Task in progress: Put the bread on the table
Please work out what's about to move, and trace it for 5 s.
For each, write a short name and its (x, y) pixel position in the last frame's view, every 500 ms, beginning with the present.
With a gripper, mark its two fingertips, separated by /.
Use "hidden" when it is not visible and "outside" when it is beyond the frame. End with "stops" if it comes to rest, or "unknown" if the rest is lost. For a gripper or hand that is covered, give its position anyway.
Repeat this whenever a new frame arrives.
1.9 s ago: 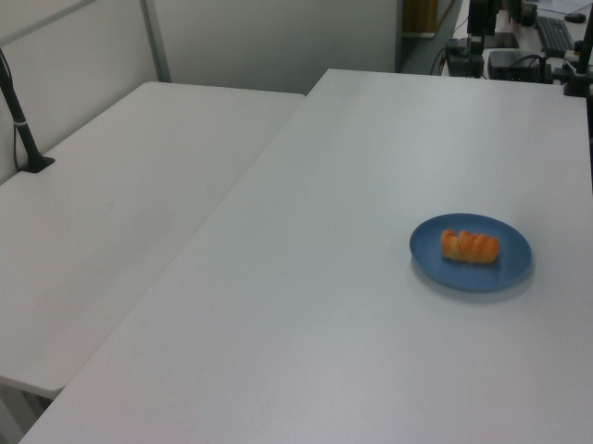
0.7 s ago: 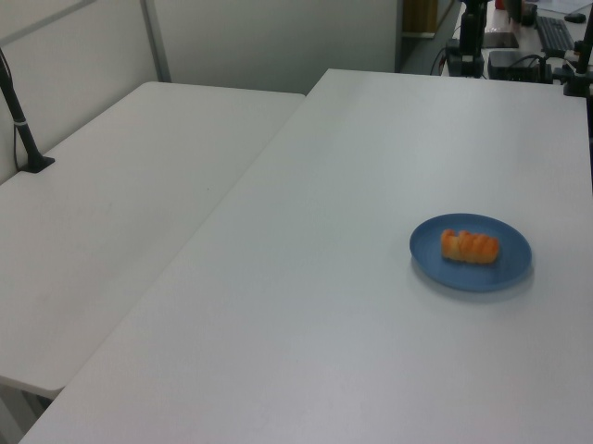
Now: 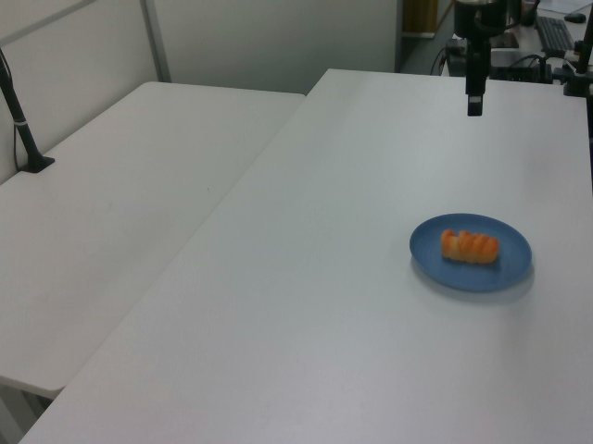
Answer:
orange bread roll: (470, 247) (470, 247) (470, 247) (470, 247) (470, 247) (470, 247) (470, 246) (469, 243) (468, 227) (468, 186) (462, 144)
gripper: (477, 93)/(474, 115) (475, 146)/(469, 171) (480, 202)/(471, 229) (476, 217)/(467, 245) (477, 221)/(470, 250) (479, 230)/(473, 259) (478, 239)/(475, 258) (476, 247)/(475, 252) (473, 232)/(472, 237) (476, 189)/(475, 194) (469, 149)/(467, 153)

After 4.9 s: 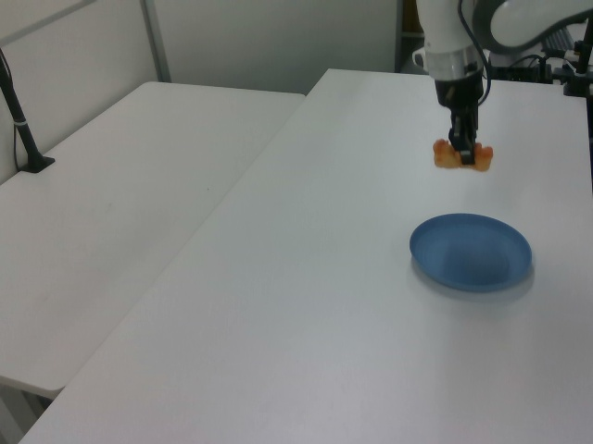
orange bread roll: (462, 155) (459, 105) (432, 90) (405, 102) (391, 115) (387, 121) (385, 122) (382, 132) stops
gripper: (471, 160)/(469, 164) (466, 108)/(464, 112) (440, 92)/(438, 95) (410, 102)/(407, 106) (393, 124)/(391, 127) (392, 126)/(390, 129) (391, 125)/(388, 130) (394, 122)/(387, 135) (396, 118)/(386, 137) (391, 102)/(380, 121) (382, 96)/(369, 114)

